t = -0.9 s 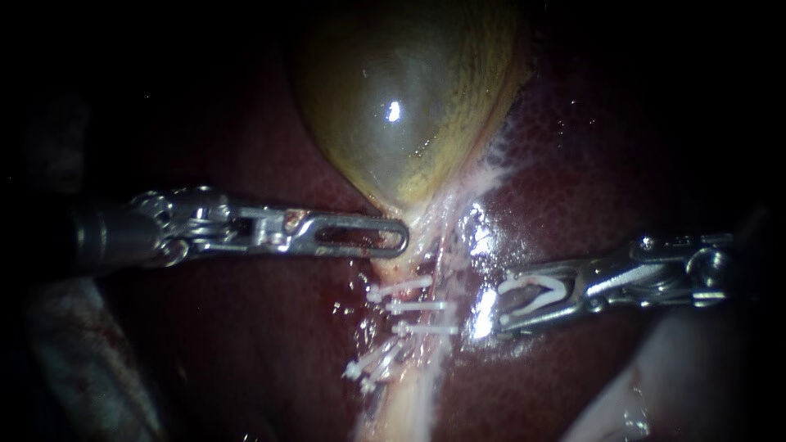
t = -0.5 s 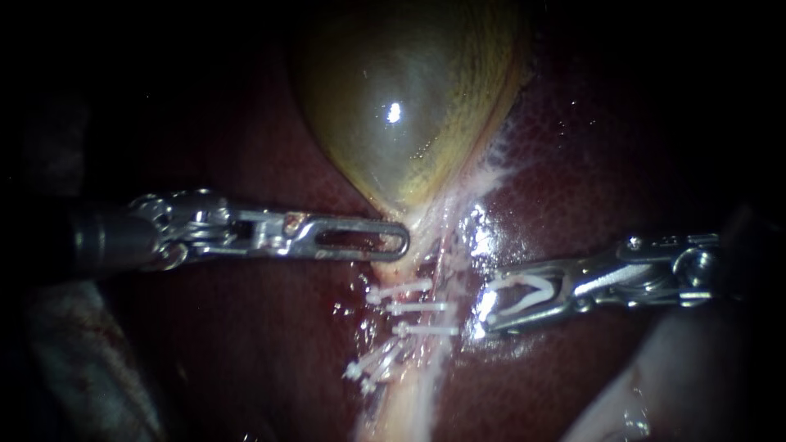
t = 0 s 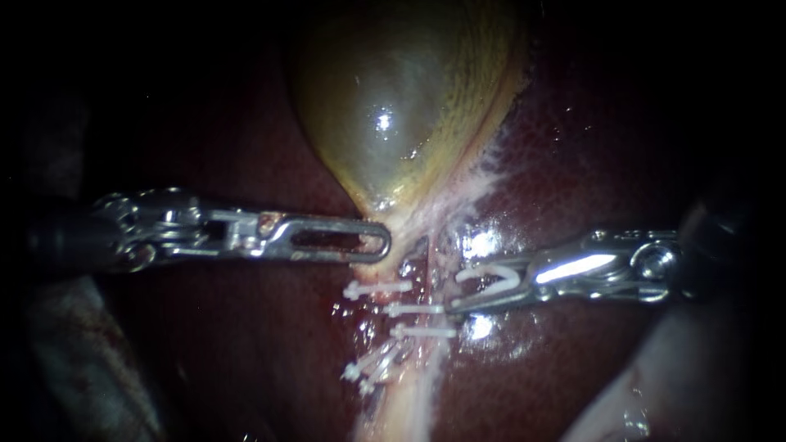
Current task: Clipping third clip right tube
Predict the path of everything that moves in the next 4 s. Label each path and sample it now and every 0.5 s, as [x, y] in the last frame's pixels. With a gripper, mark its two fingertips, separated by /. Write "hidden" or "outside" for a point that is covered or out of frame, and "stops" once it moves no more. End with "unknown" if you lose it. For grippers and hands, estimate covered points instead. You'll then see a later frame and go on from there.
white surgical clip: [488, 286] [456, 279] [441, 273] [434, 272] [425, 272] [419, 268] [419, 265] [420, 263] [424, 253]
left gripper: [389, 241]/[384, 248] [377, 238]/[372, 246] stops
right gripper: [457, 274]/[447, 312] [426, 266]/[416, 303] [414, 262]/[402, 300] [406, 264]/[396, 298] [395, 266]/[390, 297] [388, 263]/[388, 290] [389, 263]/[389, 283] [391, 263]/[389, 276] [393, 256]/[394, 267]

